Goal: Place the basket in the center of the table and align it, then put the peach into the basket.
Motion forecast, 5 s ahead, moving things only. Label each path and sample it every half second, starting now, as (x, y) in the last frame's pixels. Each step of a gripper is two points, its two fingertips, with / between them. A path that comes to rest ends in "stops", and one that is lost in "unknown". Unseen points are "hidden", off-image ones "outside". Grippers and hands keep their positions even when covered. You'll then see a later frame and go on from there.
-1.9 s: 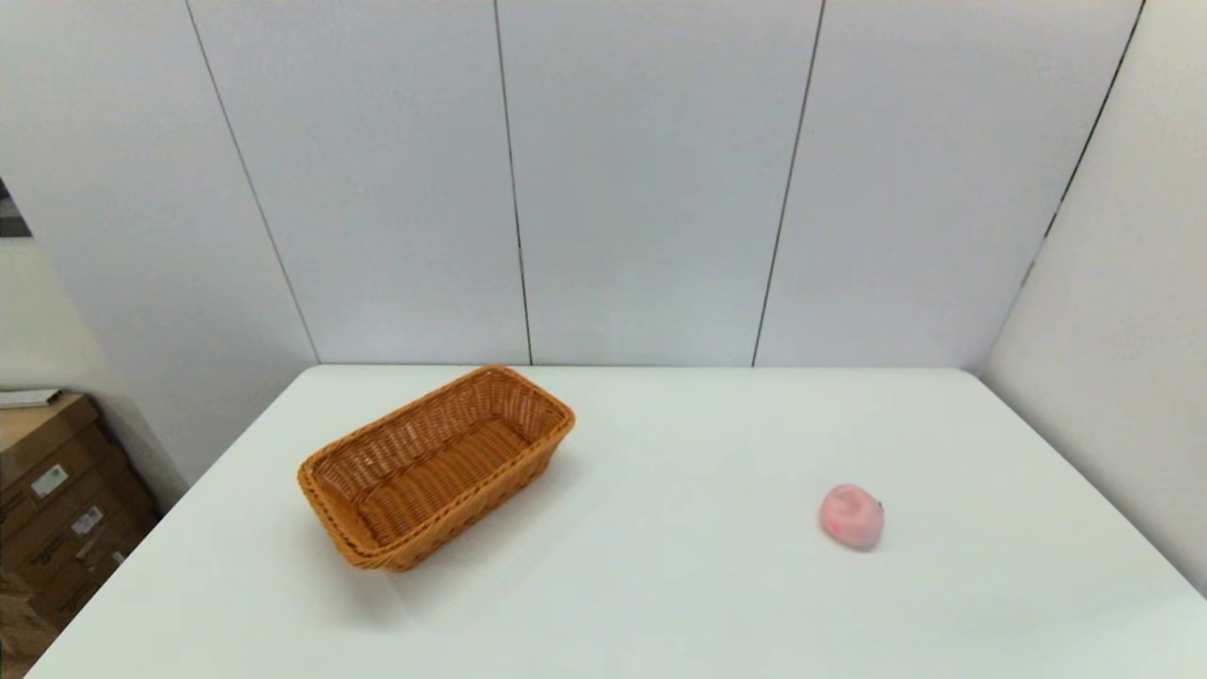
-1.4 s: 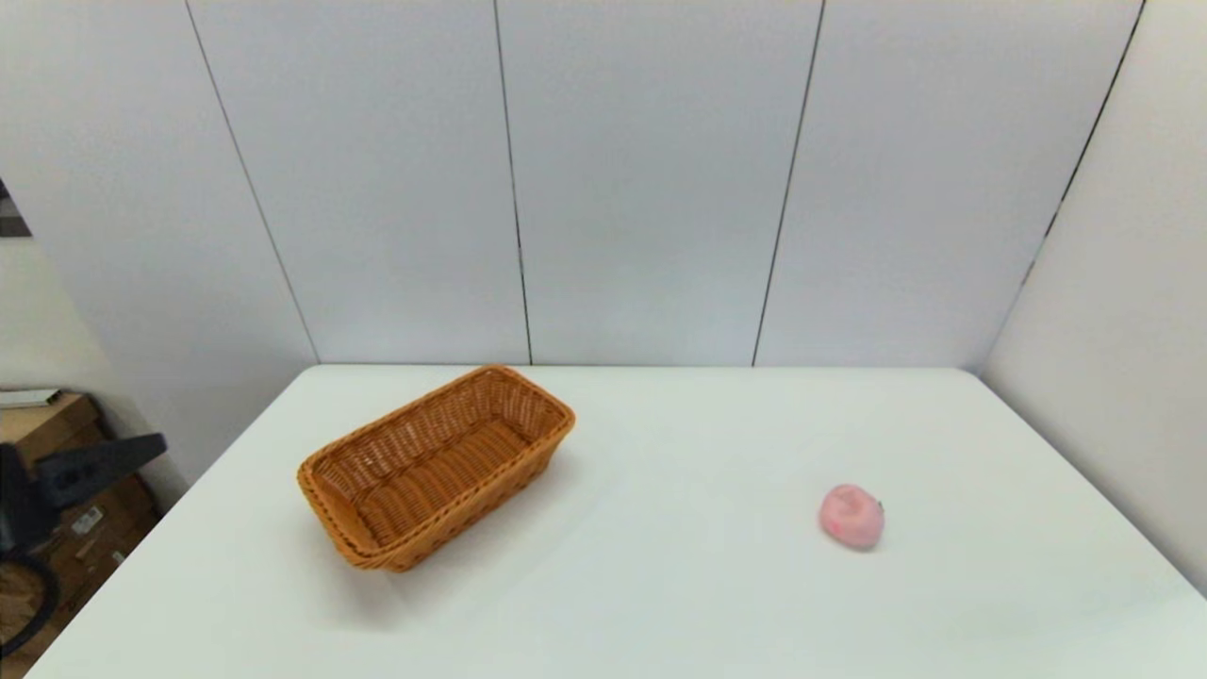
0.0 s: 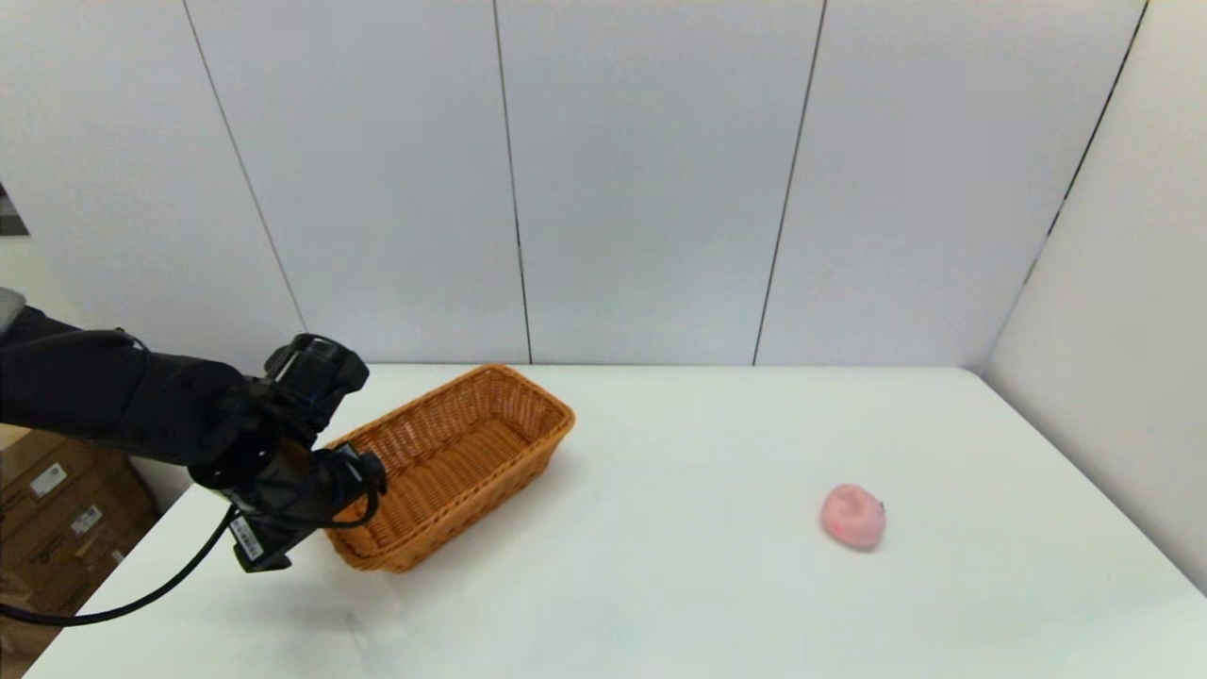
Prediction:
brown wicker basket: (438, 468) (438, 468) (438, 468) (451, 461) (481, 438) (545, 464) (614, 525) (638, 541) (651, 547) stops
robot's left gripper: (286, 565)/(376, 498) (301, 578)/(385, 511) (327, 564)/(360, 537) (362, 547)/(372, 538) (384, 504)/(392, 493) (439, 513)/(449, 505) (472, 561)/(483, 558) (507, 558)/(518, 555) (500, 569)/(540, 557) (459, 531)/(528, 513) (332, 466)/(416, 437)

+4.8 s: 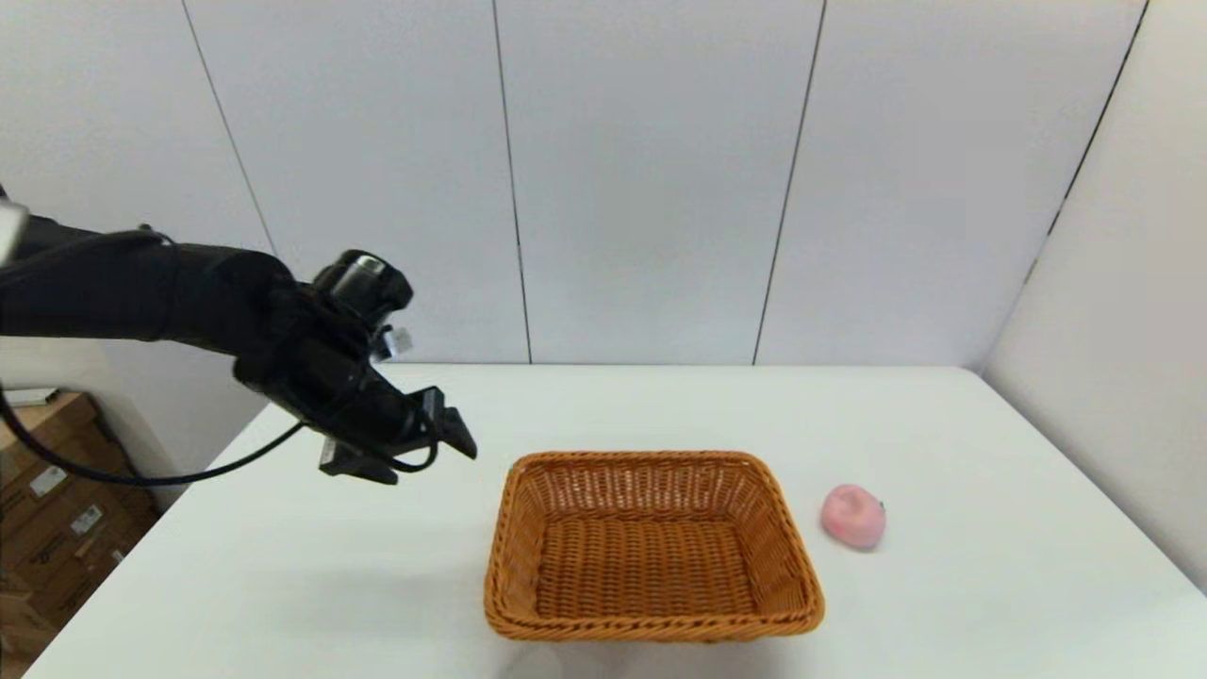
robot's left gripper: (396, 483)/(472, 459) (212, 471)/(318, 437) outside/(141, 599) outside outside outside outside stops
robot's right gripper: outside outside outside outside outside outside outside outside (1161, 474)/outside (896, 460)/(1009, 512) (875, 449)/(980, 482)

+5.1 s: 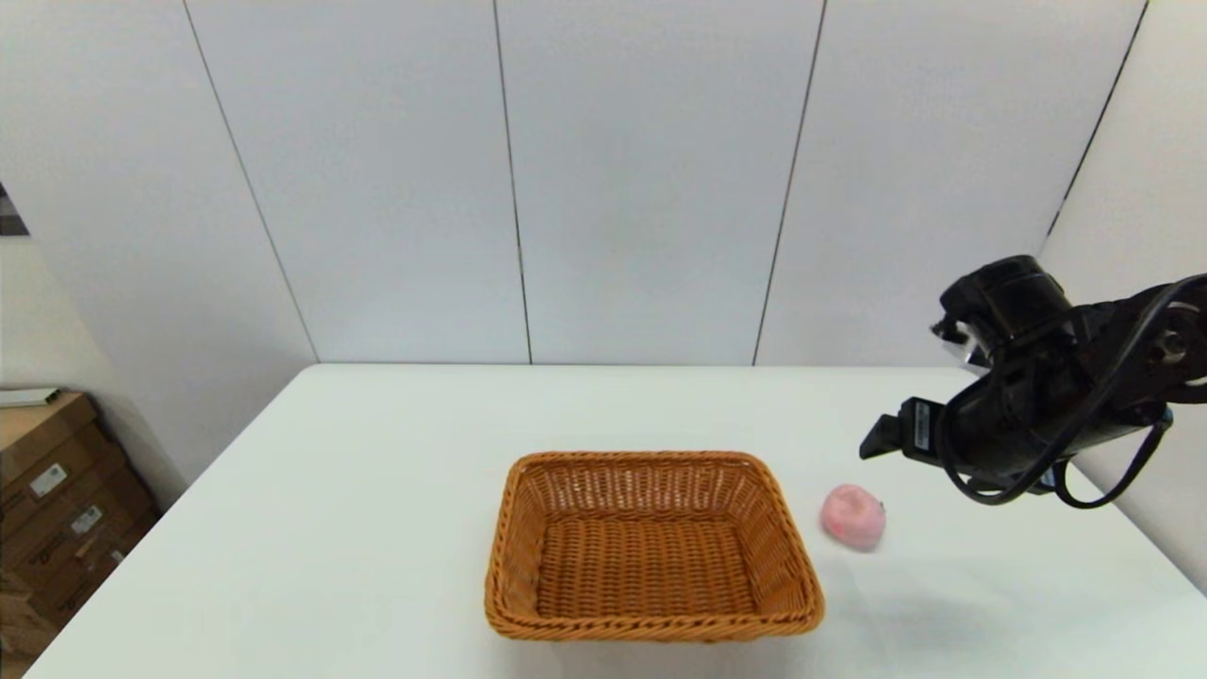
pink peach: (853, 517) (853, 517) (852, 515) (851, 513) (866, 491) (850, 469) (812, 448) (714, 477) (663, 540) (669, 563) (670, 564)
robot's right gripper: (874, 455)/(978, 486) (849, 493)/(947, 520) (822, 502)/(912, 526) (830, 506)/(872, 517) (861, 498)/(865, 499) (897, 447)/(901, 448) (826, 442)/(831, 443) (711, 469)/(715, 469) (641, 518)/(679, 515) (656, 481)/(723, 485) (832, 390)/(906, 418)

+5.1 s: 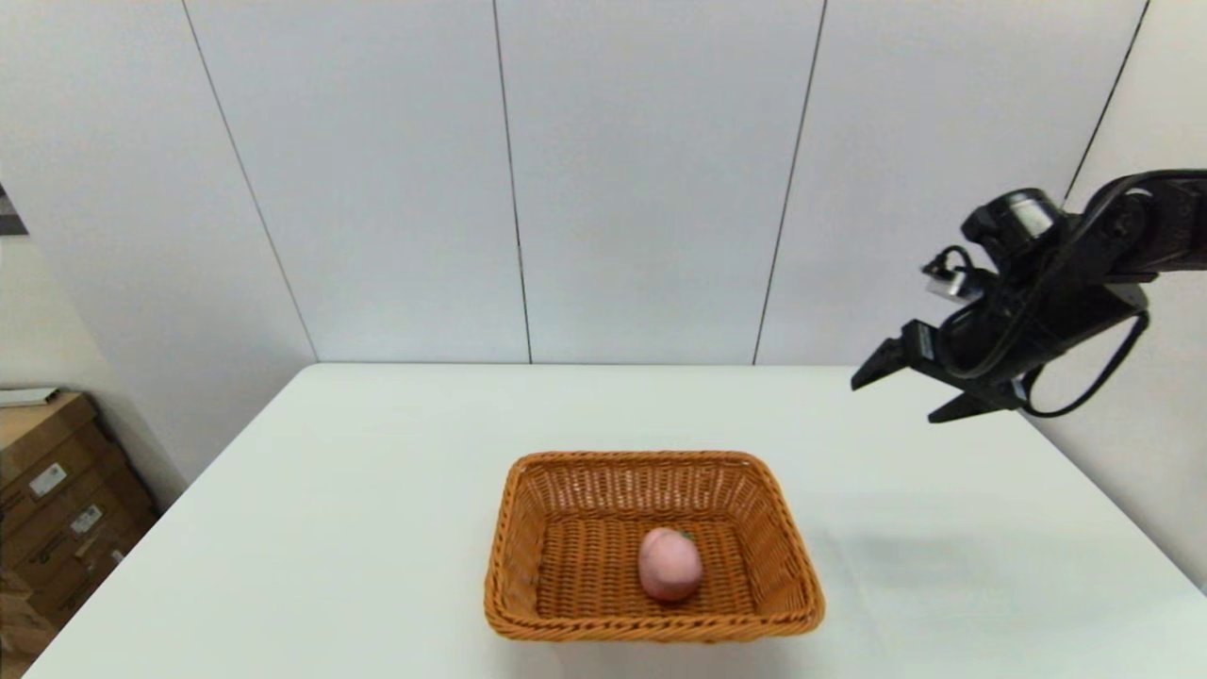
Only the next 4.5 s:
robot's right gripper: (857, 388)/(933, 418) (977, 390)/(1061, 435) (1023, 449)/(1107, 493) (1119, 631)/(1183, 638) outside outside outside (1038, 667)/outside outside outside

